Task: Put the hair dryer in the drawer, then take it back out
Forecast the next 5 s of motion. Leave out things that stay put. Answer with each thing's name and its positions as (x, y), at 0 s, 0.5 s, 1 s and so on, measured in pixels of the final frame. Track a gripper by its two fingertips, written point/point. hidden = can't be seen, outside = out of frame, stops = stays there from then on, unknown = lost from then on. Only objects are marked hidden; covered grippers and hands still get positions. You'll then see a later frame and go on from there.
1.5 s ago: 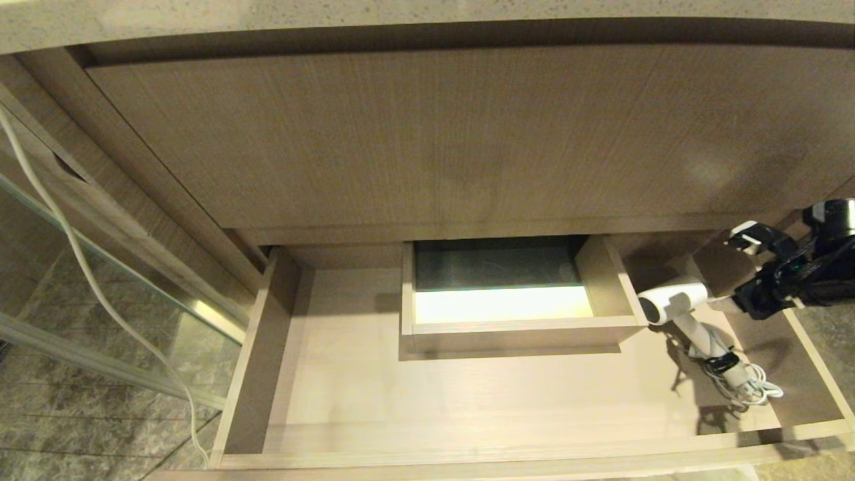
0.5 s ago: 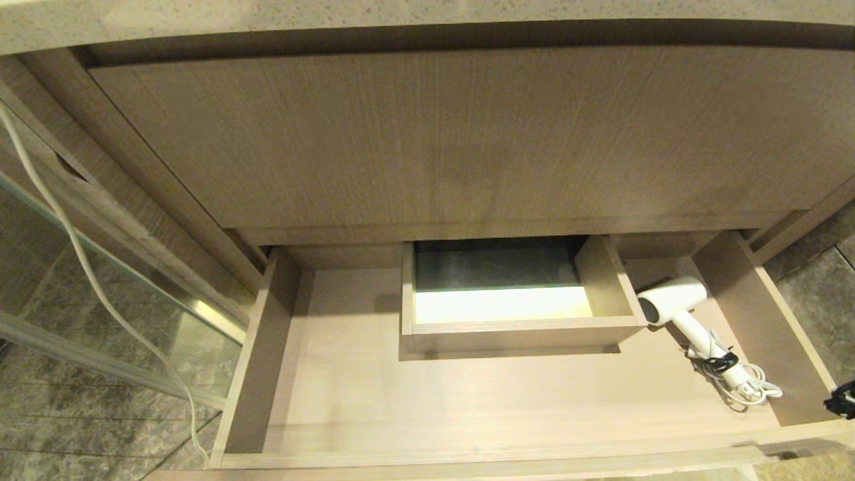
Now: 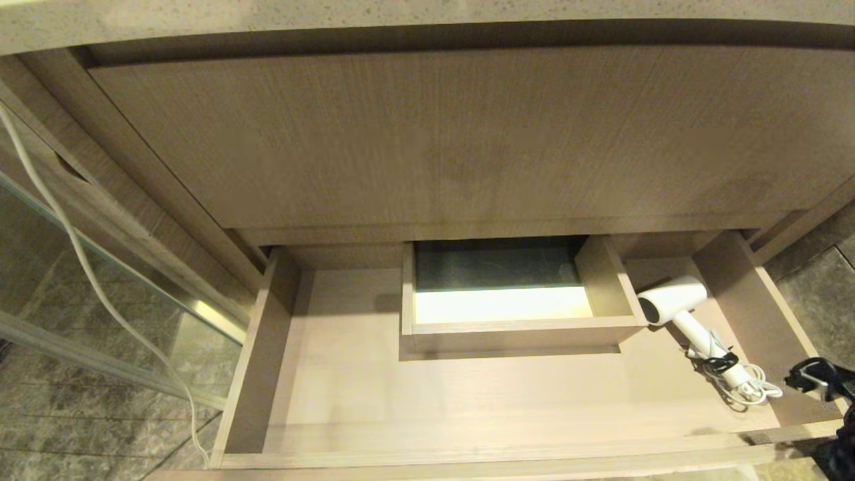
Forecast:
light wooden drawer: (521, 363) (516, 318) (512, 273) (510, 261) stops
robot's right gripper: (825, 476)/(826, 475) (797, 332)/(799, 332) (821, 294)/(824, 294) outside outside outside outside outside (788, 338)/(800, 330) (628, 335)/(638, 290) (621, 303)/(624, 248)

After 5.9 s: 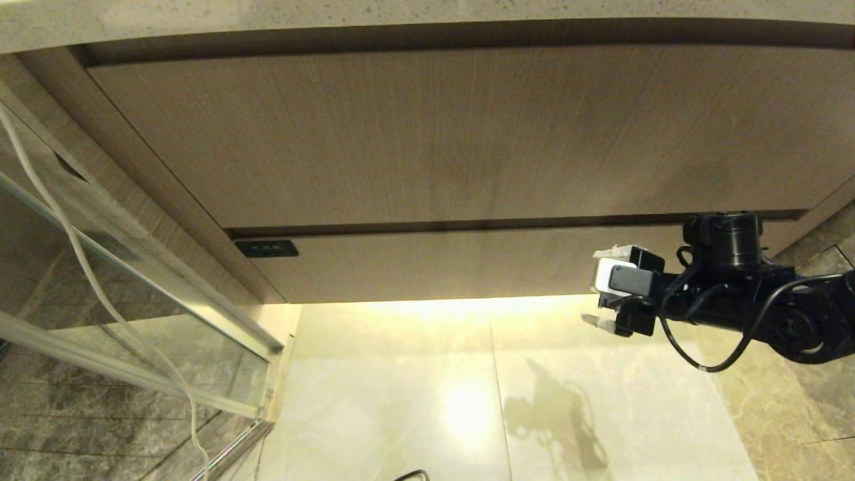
white hair dryer: hidden hidden hidden hidden hidden hidden (672, 275) (662, 249) (655, 230) stops
light wooden drawer: (510, 261) (510, 261) (510, 261) (510, 261) (511, 266) (514, 290) (518, 321) (515, 296) (513, 278) stops
robot's right gripper: (581, 318)/(593, 256) (571, 312)/(579, 250) (560, 283)/(574, 224) (556, 279)/(570, 223) (556, 282)/(569, 229) (605, 357)/(612, 298) (625, 365)/(632, 300) (708, 426)/(720, 344) (740, 377)/(764, 342) (783, 355)/(784, 354) (810, 313)/(812, 312)

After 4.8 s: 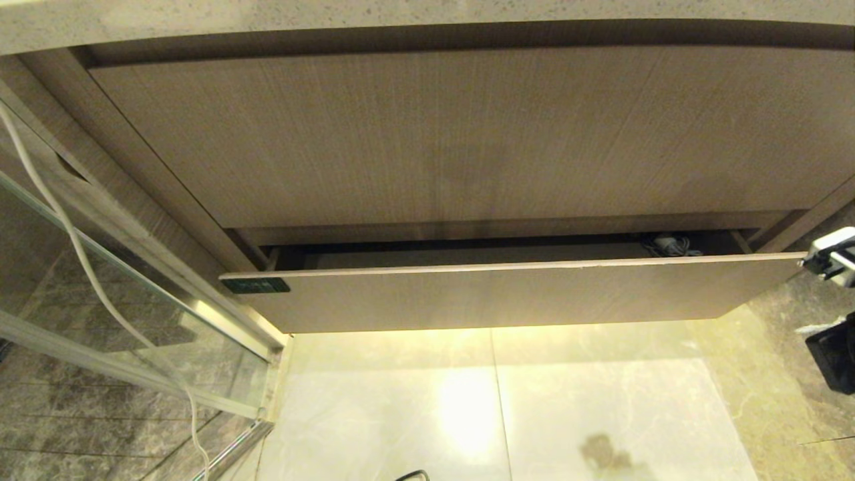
white hair dryer: (655, 230) (658, 239) (664, 253) (671, 273) (681, 293) (690, 314) (695, 329) stops
light wooden drawer: (513, 278) (514, 284) (516, 295) (517, 312) (519, 331) (520, 351) (522, 365) stops
robot's right gripper: (803, 332)/(806, 331) (807, 297)/(809, 296) (793, 279)/(795, 279) (787, 282)/(789, 282) (769, 297)/(770, 297) (732, 297)/(733, 297) (718, 320)/(738, 313) (693, 333)/(730, 322) (671, 327)/(710, 311) (662, 327)/(701, 311) (672, 318)/(693, 309)

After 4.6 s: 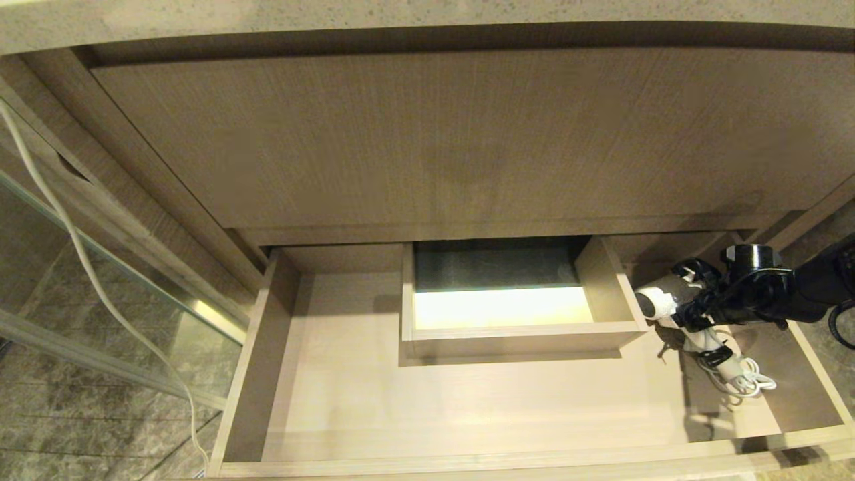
white hair dryer: (693, 333) (702, 331) (753, 305) (806, 276) (829, 245) (846, 214) (848, 168) (844, 117) (829, 111) (803, 137) (792, 147)
light wooden drawer: (522, 367) (522, 367) (522, 367) (522, 368) (519, 372) (515, 377) (508, 387) (503, 395) stops
robot's right gripper: (660, 325)/(700, 308) (675, 316)/(693, 308) (704, 288)/(720, 282) (772, 270)/(796, 262) (840, 247)/outside outside outside outside (833, 109)/outside (771, 139)/(795, 127) (766, 147)/(789, 135)

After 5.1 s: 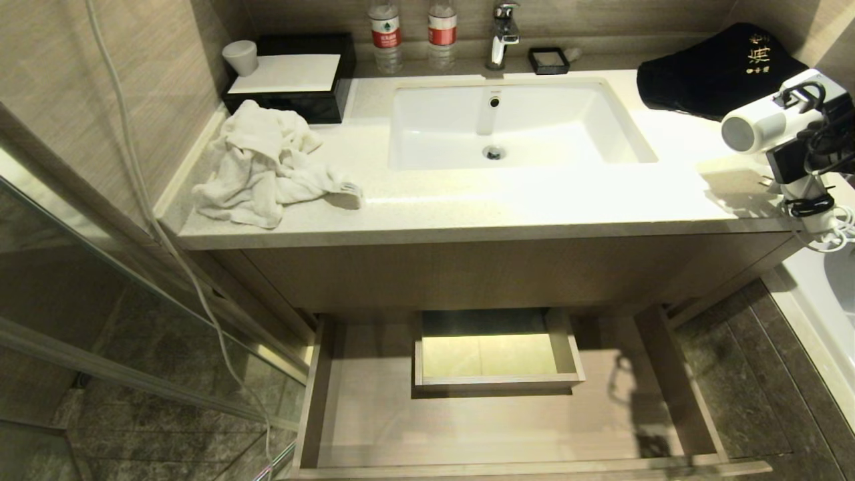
white hair dryer: (790, 150) (790, 145) (790, 140) (788, 138) (777, 147) (755, 163) (754, 161) (744, 148) (720, 123) (713, 99) (730, 70)
light wooden drawer: (498, 398) (500, 407) (501, 415) (502, 422) (502, 422) (502, 422) (502, 421) (500, 409) (496, 378) (496, 357) (499, 349)
robot's right gripper: (762, 149)/(785, 138) (763, 143)/(786, 131) (765, 136)/(789, 124) (764, 135)/(788, 123) (750, 148)/(780, 132) (740, 147)/(792, 117) (798, 162)/(800, 161) (811, 176)/(812, 175) (811, 196)/(813, 195) (814, 227)/(815, 226) (814, 284)/(816, 283)

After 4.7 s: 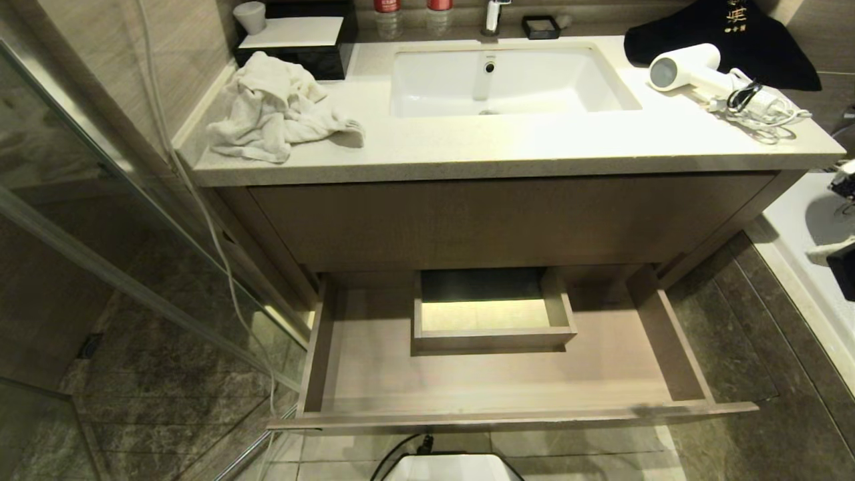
white hair dryer: (717, 88) (741, 55) (782, 21) (835, 3) hidden hidden hidden hidden hidden hidden hidden
light wooden drawer: (497, 353) (501, 345) (507, 335) (516, 330) (581, 357) (591, 360) (560, 351) (532, 340) (522, 335) stops
robot's right gripper: (814, 252)/(816, 251) (815, 313)/(816, 312) (822, 352)/(823, 351) (831, 370)/(833, 369) (820, 365)/(822, 364) (822, 353)/(824, 353) (825, 352)/(827, 351) (827, 355)/(829, 354) (846, 439)/(847, 438) (832, 473)/(834, 472) (795, 429)/(797, 428)

